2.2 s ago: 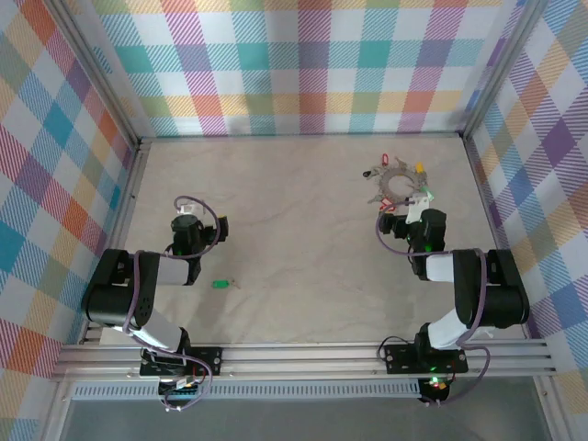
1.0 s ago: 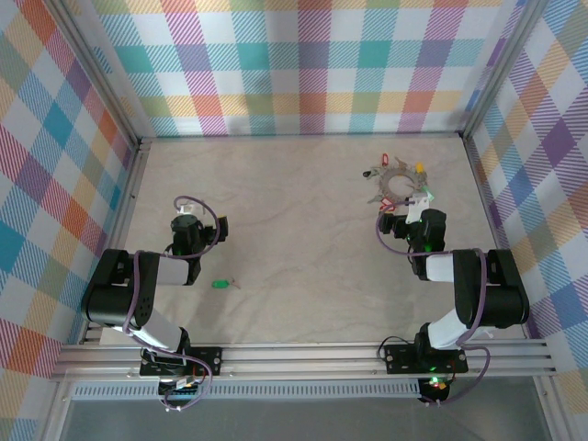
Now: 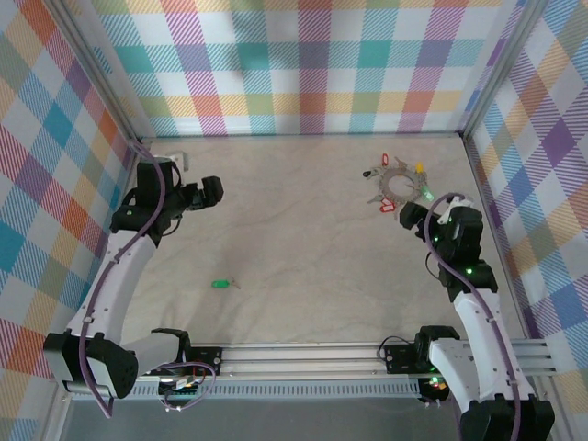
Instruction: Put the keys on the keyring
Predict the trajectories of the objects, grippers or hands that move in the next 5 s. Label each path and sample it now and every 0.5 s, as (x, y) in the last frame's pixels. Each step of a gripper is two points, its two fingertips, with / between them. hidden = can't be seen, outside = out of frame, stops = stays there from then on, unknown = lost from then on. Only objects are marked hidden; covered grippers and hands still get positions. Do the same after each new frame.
large metal keyring with tagged keys: (400, 185) (400, 185) (400, 185) (400, 185) (400, 185) (400, 185) (396, 188) (392, 193) (389, 197) (389, 201) (375, 214)
robot's left gripper: (183, 191)/(216, 186) (198, 231)/(227, 223) (194, 230)/(224, 223) (197, 234)/(226, 224) (202, 236)/(229, 224) (204, 238)/(231, 225) stops
robot's right gripper: (409, 206)/(439, 220) (401, 212)/(414, 218) (405, 191)/(413, 195) (406, 191)/(414, 196) (405, 195)/(415, 200) (399, 195)/(411, 202) (397, 208)/(408, 215) (366, 234)/(379, 241) (362, 230)/(385, 239) (359, 219)/(384, 228) (330, 232)/(354, 238)

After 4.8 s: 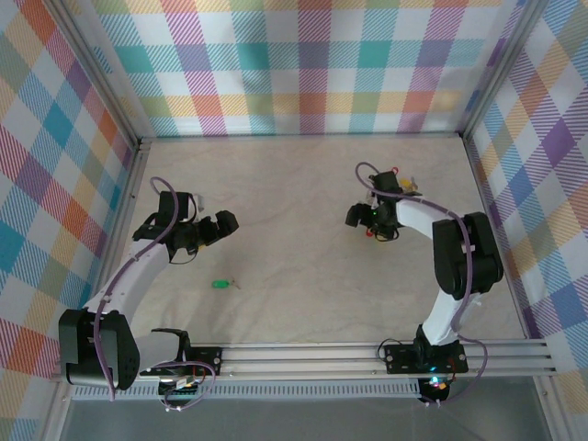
large metal keyring with tagged keys: (389, 203) (355, 230) (344, 238) stops
robot's left gripper: (208, 239)/(234, 225) (207, 237)/(232, 223) (206, 237)/(232, 223) (206, 238)/(232, 224) (206, 239)/(232, 225) (207, 239)/(232, 225) (207, 239)/(232, 225) (207, 239)/(233, 225) (207, 239)/(233, 225) (209, 233)/(232, 220) (224, 223)/(246, 217)
robot's right gripper: (351, 223)/(374, 232) (293, 257)/(318, 258) (308, 244)/(324, 246) (330, 251)/(339, 252) (325, 253)/(332, 253) (329, 252)/(334, 251) (331, 248)/(335, 247) (331, 250)/(333, 249) (329, 249)/(329, 249) (326, 247)/(326, 247) (327, 244)/(328, 244)

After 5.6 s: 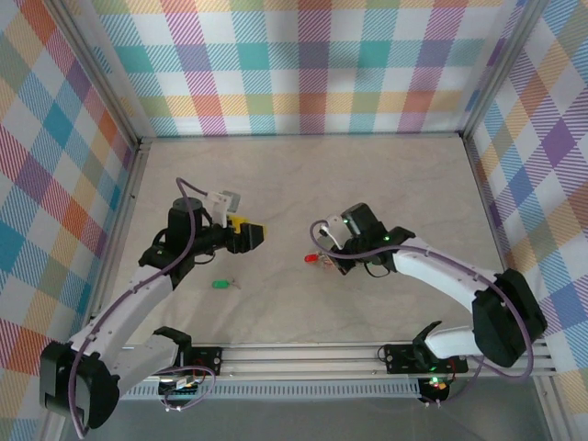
large metal keyring with tagged keys: (341, 243) (331, 243) (326, 243) (327, 246) (329, 249) (330, 251) (330, 251) (329, 249) (327, 246) (325, 242) (324, 249)
robot's left gripper: (250, 223)/(266, 229) (291, 229)/(293, 234) (312, 240)/(307, 269) (260, 205)/(283, 228) (213, 221)/(246, 225) (212, 225)/(246, 229) (211, 229)/(244, 232) (217, 231)/(249, 235) (246, 222)/(269, 238) (271, 213)/(287, 235) (303, 227)/(314, 252)
robot's right gripper: (331, 254)/(331, 254) (328, 247)/(328, 247) (327, 252)/(328, 252) (331, 262)/(331, 262) (333, 266)/(333, 266) (338, 279)/(339, 273) (337, 277)/(338, 273) (333, 274)/(333, 274) (330, 254)/(330, 254) (334, 242)/(334, 242) (336, 247)/(336, 247)

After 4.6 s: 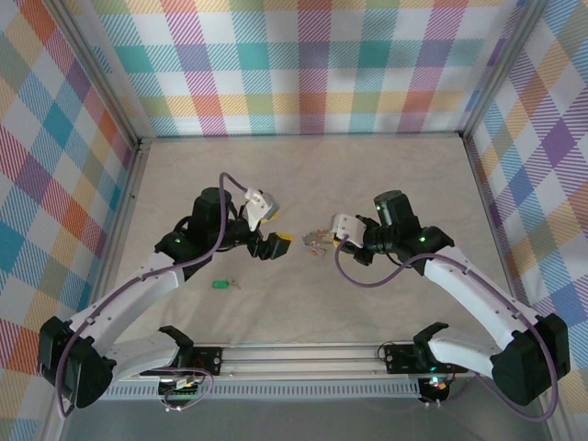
large metal keyring with tagged keys: (324, 242) (323, 251) (321, 256) (319, 258) (319, 259) (319, 261) (320, 262) (323, 264) (328, 264) (322, 265) (316, 271)
robot's left gripper: (278, 215)/(293, 238) (308, 232)/(318, 256) (323, 238)/(327, 257) (329, 245)/(330, 258) (328, 248)/(329, 261) (327, 251)/(328, 261) (327, 255)/(327, 262) (329, 252)/(329, 252) (330, 247)/(330, 247) (318, 250)/(318, 250) (313, 255)/(313, 256)
robot's right gripper: (335, 242)/(335, 242) (335, 247)/(335, 246) (332, 255)/(332, 255) (331, 256)/(331, 256) (331, 257)/(331, 256) (331, 257)/(331, 256) (331, 256)/(331, 256) (334, 258)/(336, 247) (338, 262)/(342, 249) (332, 261)/(333, 252) (327, 255)/(329, 240)

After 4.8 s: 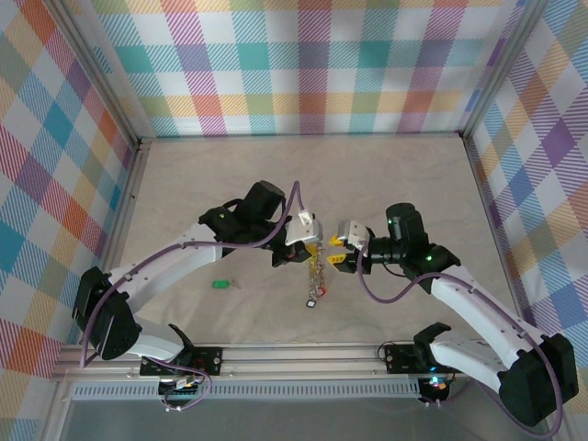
large metal keyring with tagged keys: (316, 270) (317, 273) (317, 275) (316, 275) (317, 273) (315, 270) (313, 268) (309, 266) (312, 271) (307, 270) (302, 272)
robot's left gripper: (315, 254)/(315, 254) (313, 257)/(313, 257) (312, 255)/(312, 255) (312, 255)/(312, 255) (313, 254)/(313, 254) (311, 252)/(311, 252) (307, 247)/(307, 247) stops
robot's right gripper: (328, 258)/(330, 244) (323, 252)/(324, 242) (324, 257)/(325, 241) (321, 256)/(322, 246) (320, 257)/(320, 246) (317, 251)/(317, 249) (318, 259)/(318, 249) (324, 256)/(325, 242) (316, 255)/(316, 244) (313, 251)/(313, 250) (309, 252)/(309, 250)

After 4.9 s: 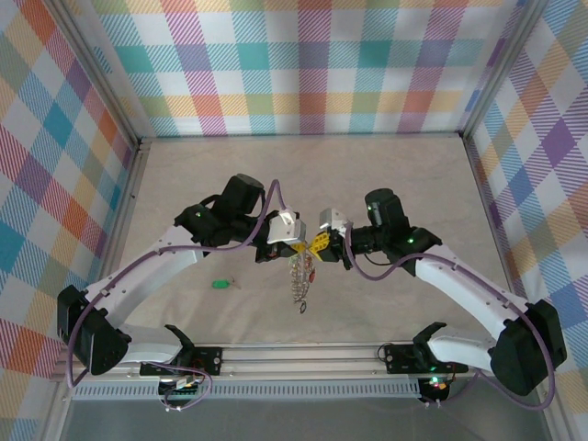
robot's right gripper: (309, 251)/(309, 249) (310, 255)/(309, 249) (311, 256)/(311, 245) (308, 253)/(308, 243) (309, 256)/(309, 244) (309, 251)/(311, 240) (317, 255)/(321, 235) (308, 241)/(312, 239) (300, 255)/(306, 255) (302, 250)/(308, 250) (320, 254)/(327, 246)

